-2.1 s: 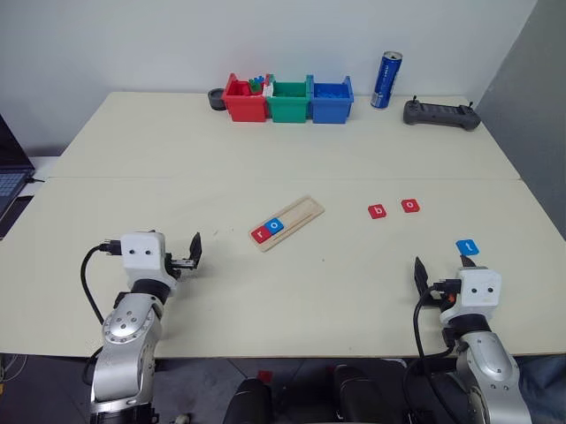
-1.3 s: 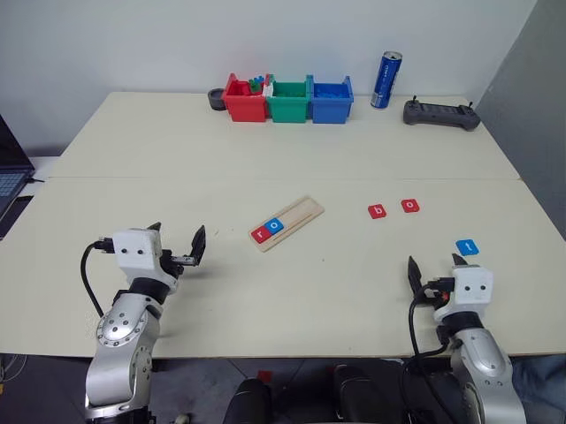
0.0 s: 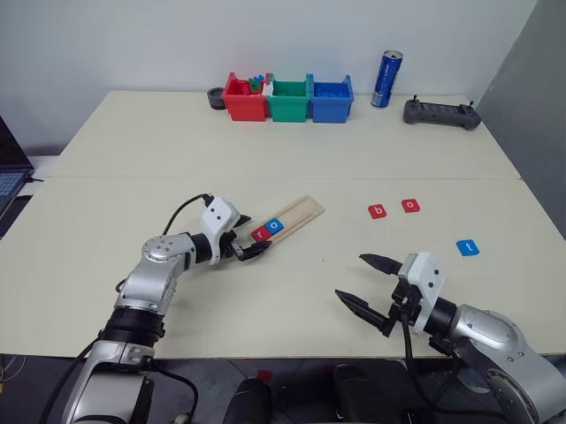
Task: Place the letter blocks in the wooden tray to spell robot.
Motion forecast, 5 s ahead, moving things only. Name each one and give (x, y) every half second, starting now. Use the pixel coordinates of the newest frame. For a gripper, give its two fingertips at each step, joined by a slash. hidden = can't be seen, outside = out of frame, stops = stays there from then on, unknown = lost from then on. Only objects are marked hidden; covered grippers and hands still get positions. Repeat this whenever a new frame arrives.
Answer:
wooden tray: (287, 223) (287, 223) (293, 235) (304, 276) (307, 285) (310, 293) (309, 288) stops
red letter r block: (261, 234) (262, 235) (265, 242) (270, 275) (272, 285) (273, 295) (274, 283) stops
blue letter o block: (274, 226) (275, 226) (281, 236) (289, 274) (291, 283) (293, 291) (294, 284) stops
left gripper: (252, 217)/(272, 242) (263, 223)/(281, 247) (266, 231)/(280, 255) (276, 261)/(277, 296) (278, 270)/(275, 308) (279, 279)/(273, 321) (261, 267)/(261, 308) (245, 256)/(253, 297) (246, 242)/(257, 284) (258, 234)/(268, 276) (270, 231)/(279, 273)
right gripper: (334, 289)/(358, 256) (331, 288)/(355, 255) (335, 294)/(358, 258) (355, 324)/(372, 282) (363, 310)/(381, 271) (371, 297)/(391, 260) (382, 279)/(403, 245) (395, 263)/(425, 239) (413, 250)/(451, 236) (433, 249)/(475, 236) (447, 253)/(491, 240)

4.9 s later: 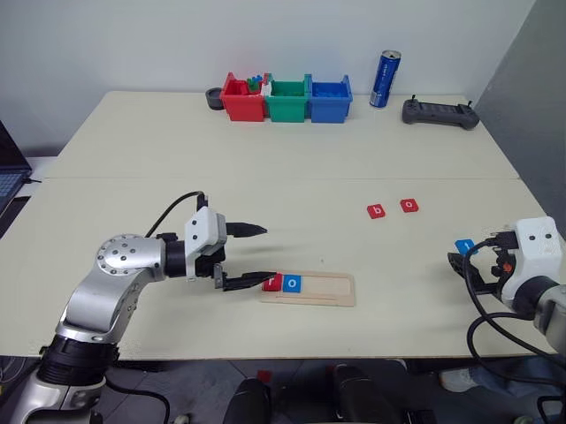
red letter b block: (377, 211) (377, 211) (377, 211) (377, 214) (378, 220) (385, 245) (391, 277) (393, 280) (393, 280) (388, 285) (346, 277)
left gripper: (268, 231)/(277, 273) (265, 238)/(272, 279) (258, 246)/(265, 287) (255, 253)/(260, 296) (258, 256)/(260, 301) (264, 260)/(262, 307) (265, 269)/(261, 317) (256, 276)/(252, 324) (253, 278)/(249, 326) (256, 278)/(251, 326) (245, 273)/(243, 318)
right gripper: (447, 254)/(492, 240) (418, 244)/(461, 231) (382, 234)/(423, 219) (366, 225)/(401, 212) (369, 228)/(394, 218) (377, 248)/(394, 242) (380, 273)/(408, 267) (379, 273)/(410, 259) (381, 303)/(388, 265) (383, 294)/(386, 276) (341, 287)/(343, 268)

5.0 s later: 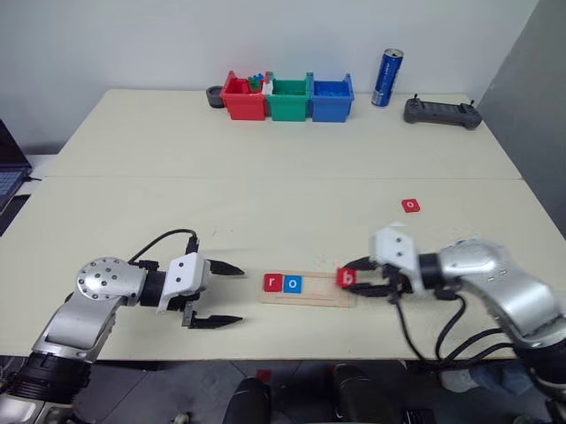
red letter b block: (346, 277) (314, 281) (316, 284) (316, 284) (314, 284) (310, 284) stops
red letter o block: (409, 205) (409, 205) (409, 205) (409, 205) (409, 205) (409, 205) (409, 205) (407, 204) (406, 204) (400, 230) (395, 255)
left gripper: (245, 273)/(243, 318) (250, 264)/(249, 309) (260, 261)/(258, 308) (258, 266)/(257, 312) (254, 268)/(253, 312) (259, 263)/(258, 308) (263, 262)/(262, 307) (263, 259)/(264, 303) stops
right gripper: (341, 287)/(343, 268) (308, 290)/(312, 270) (310, 294)/(314, 272) (316, 289)/(321, 260) (329, 284)/(332, 281) (317, 287)/(320, 283) (317, 275)/(318, 268) (361, 234)/(380, 229) (394, 205)/(422, 202) (389, 230)/(414, 228) (384, 256)/(407, 253)

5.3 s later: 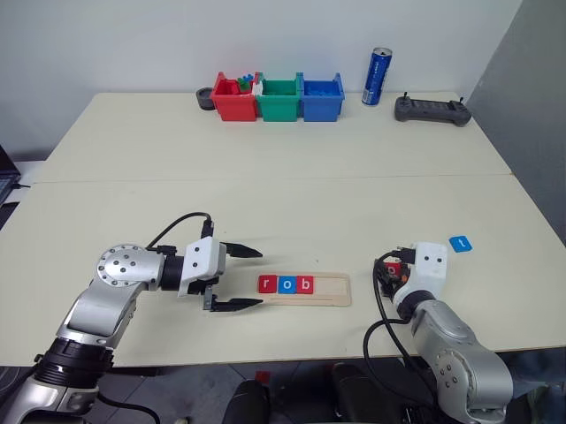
red letter o block: (392, 270) (392, 270) (390, 270) (383, 268) (346, 281) (327, 286) (325, 285) (325, 285) (325, 285) (321, 285) (319, 285)
right gripper: (380, 271)/(402, 269) (377, 272)/(403, 254) (382, 284)/(394, 253) (377, 278)/(382, 257) (341, 291)/(343, 270) (322, 297)/(324, 275) (318, 300)/(321, 267) (329, 296)/(332, 269) (335, 289)/(336, 281) (330, 285)/(332, 282) (363, 264)/(383, 250)

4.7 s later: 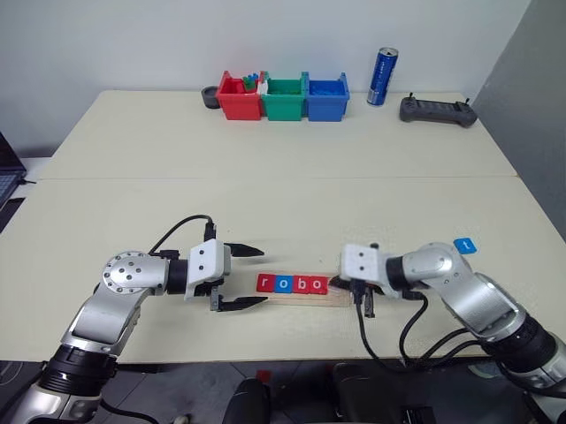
blue letter t block: (462, 244) hidden (465, 246) (468, 247) (473, 249) (433, 256) (413, 267) (401, 276) (396, 276) (397, 276) (360, 281)
left gripper: (265, 254)/(269, 298) (268, 254)/(272, 299) (269, 254)/(272, 299) (257, 258)/(259, 303) (256, 259)/(258, 305) (256, 255)/(259, 300) (257, 253)/(259, 298) (258, 252)/(261, 296) (264, 249)/(265, 294) stops
right gripper: (328, 284)/(331, 280) (386, 251)/(417, 230) (439, 242)/(478, 235) (448, 241)/(485, 241) (462, 248)/(484, 246) (418, 254)/(443, 253) (393, 259)/(424, 254) (374, 257)/(412, 247) (388, 306)/(395, 267) (391, 290)/(391, 262) (349, 292)/(349, 270)

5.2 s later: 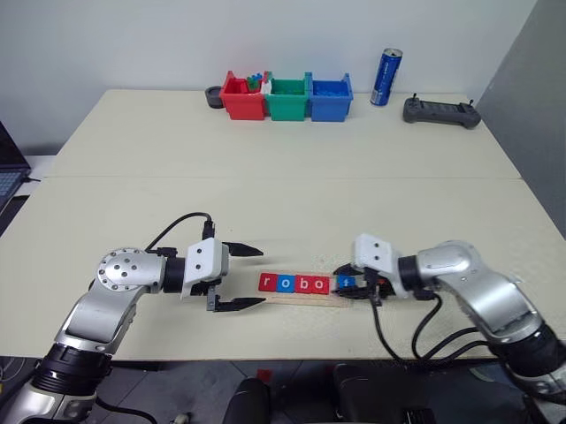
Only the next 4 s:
right gripper: (333, 292)/(333, 273) (323, 290)/(325, 272) (320, 298)/(325, 262) (323, 296)/(328, 267) (327, 292)/(331, 275) (331, 288)/(333, 284) (334, 288)/(337, 283) (338, 287)/(341, 283) (342, 291)/(344, 285)

